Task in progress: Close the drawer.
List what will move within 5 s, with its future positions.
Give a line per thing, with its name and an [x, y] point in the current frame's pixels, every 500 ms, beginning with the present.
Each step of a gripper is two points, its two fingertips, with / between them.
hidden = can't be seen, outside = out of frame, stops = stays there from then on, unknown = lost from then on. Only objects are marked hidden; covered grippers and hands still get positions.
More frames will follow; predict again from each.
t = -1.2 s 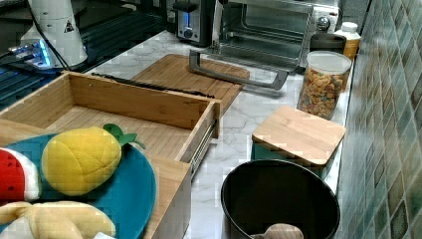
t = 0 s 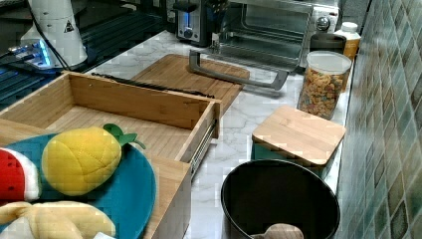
wooden drawer with black handle: [119, 124] [119, 124] [119, 124] [119, 124] [119, 124] [117, 125] [111, 131] [89, 153] [67, 175] [58, 184] [58, 184]
black robot gripper: [214, 32]/[218, 32] [208, 44]/[212, 44] [198, 56]/[203, 56] [184, 68]/[189, 68] [170, 80]/[175, 80] [158, 90]/[163, 91] [151, 95]/[157, 96] [135, 112]/[141, 113] [119, 129]/[126, 130] [113, 135]/[120, 136] [113, 135]/[120, 136]

